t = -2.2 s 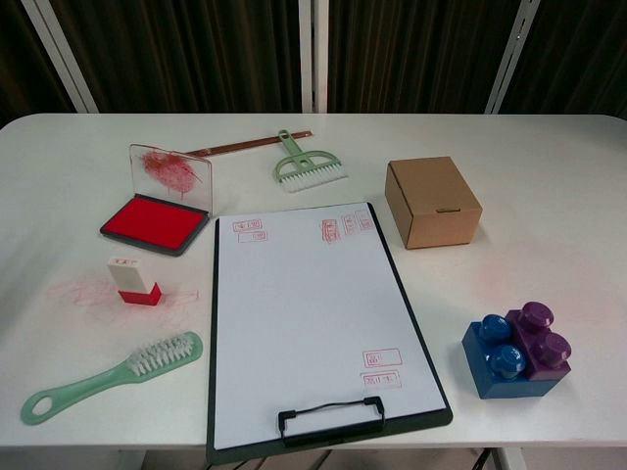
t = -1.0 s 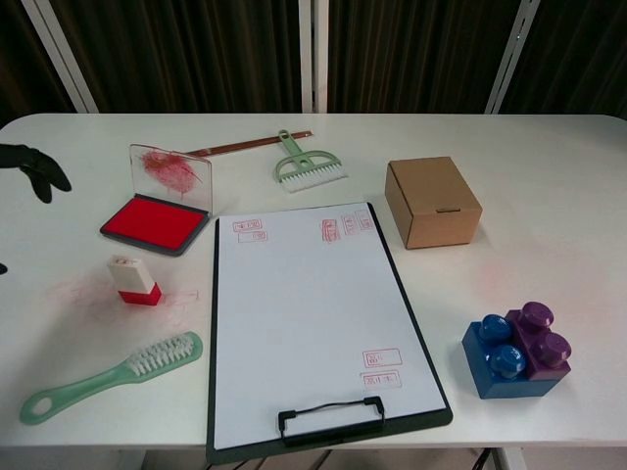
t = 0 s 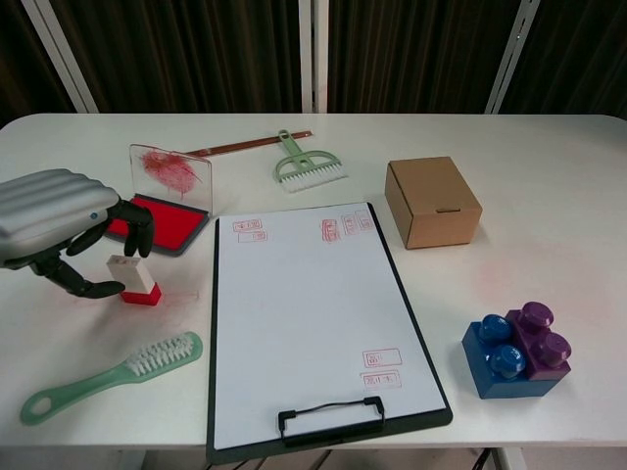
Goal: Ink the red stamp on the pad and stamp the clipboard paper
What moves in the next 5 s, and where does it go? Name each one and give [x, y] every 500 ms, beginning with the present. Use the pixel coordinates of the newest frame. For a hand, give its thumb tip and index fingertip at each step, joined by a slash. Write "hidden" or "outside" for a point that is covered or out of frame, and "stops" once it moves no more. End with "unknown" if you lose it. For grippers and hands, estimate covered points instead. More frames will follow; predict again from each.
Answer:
red and white stamp: [134, 281] [134, 281] [135, 281] [130, 277] [131, 260] [140, 201] [147, 197] [153, 205] [153, 206] [158, 194] [193, 191]
left robot hand: [122, 287]/[144, 254] [125, 285]/[143, 258] [133, 282]/[148, 261] [131, 280]/[142, 259] [135, 260]/[143, 240] [142, 196]/[145, 179] [150, 191]/[152, 175] [157, 200]/[159, 185] [158, 202]/[160, 186] [163, 189]/[165, 173] [199, 184]/[201, 167]

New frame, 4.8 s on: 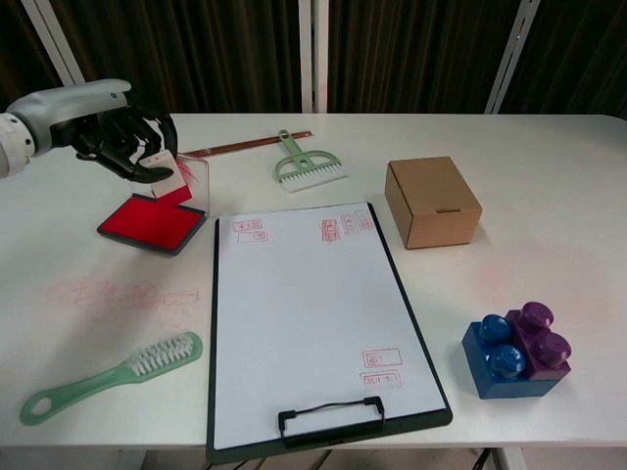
red and white stamp: [166, 179] [235, 208] [251, 222] [259, 233] [260, 237] [260, 239] [245, 229] [180, 186] [100, 249] [104, 269] [102, 277]
left robot hand: [170, 172]/[172, 156] [242, 202]/[244, 183] [259, 216]/[261, 198] [267, 228]/[269, 210] [268, 233]/[270, 215] [268, 235]/[270, 216] [253, 225]/[255, 206] [188, 182]/[191, 164] [106, 246]/[109, 225] [109, 267]/[112, 247] [109, 275]/[112, 256]

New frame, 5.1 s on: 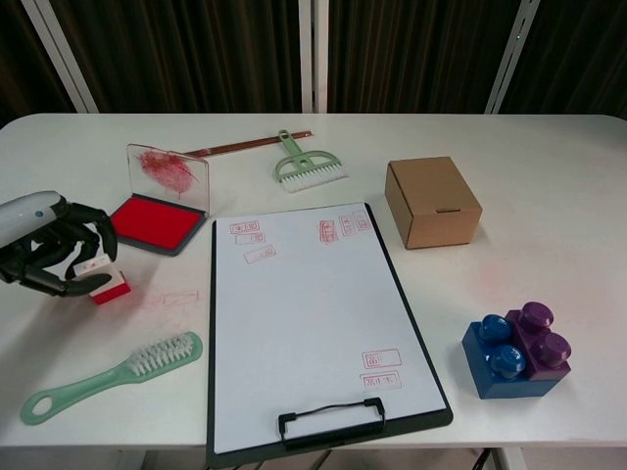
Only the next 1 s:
left robot hand: [109, 277]/[112, 258] [104, 278]/[112, 257] [92, 284]/[114, 231]

